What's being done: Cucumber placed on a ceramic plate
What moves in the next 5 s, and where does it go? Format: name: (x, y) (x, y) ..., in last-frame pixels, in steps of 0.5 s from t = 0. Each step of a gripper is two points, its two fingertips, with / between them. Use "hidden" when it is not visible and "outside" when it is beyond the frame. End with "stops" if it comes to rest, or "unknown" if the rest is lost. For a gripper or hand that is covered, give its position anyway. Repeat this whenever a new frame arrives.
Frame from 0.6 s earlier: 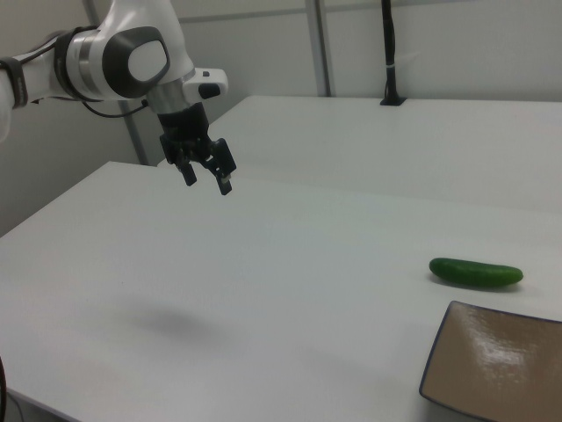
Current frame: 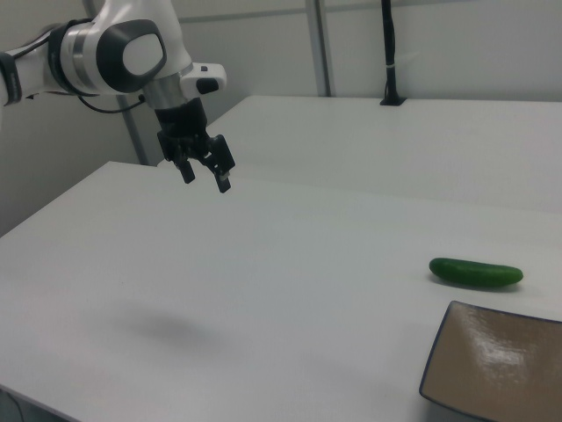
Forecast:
green cucumber: (476, 273) (476, 273) (476, 273) (476, 273) (476, 273) (476, 273) (476, 270) (478, 264) (479, 258) (478, 270) (480, 291)
gripper: (226, 191)/(194, 183) (278, 197)/(249, 183) (341, 194)/(321, 170) (411, 210)/(401, 176) (473, 257)/(464, 217) (480, 277)/(470, 238) (478, 284)/(467, 246) (477, 284)/(467, 258) (480, 273)/(473, 256) (508, 243)/(501, 225) (482, 300)/(472, 285)

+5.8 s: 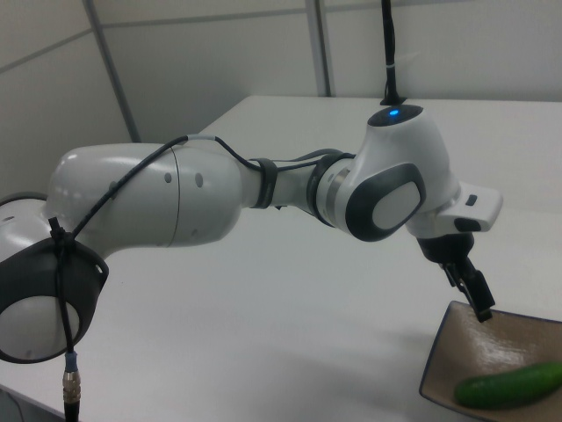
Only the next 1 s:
gripper: (487, 317)/(461, 286) (412, 263)/(382, 241) (298, 197)/(268, 183)

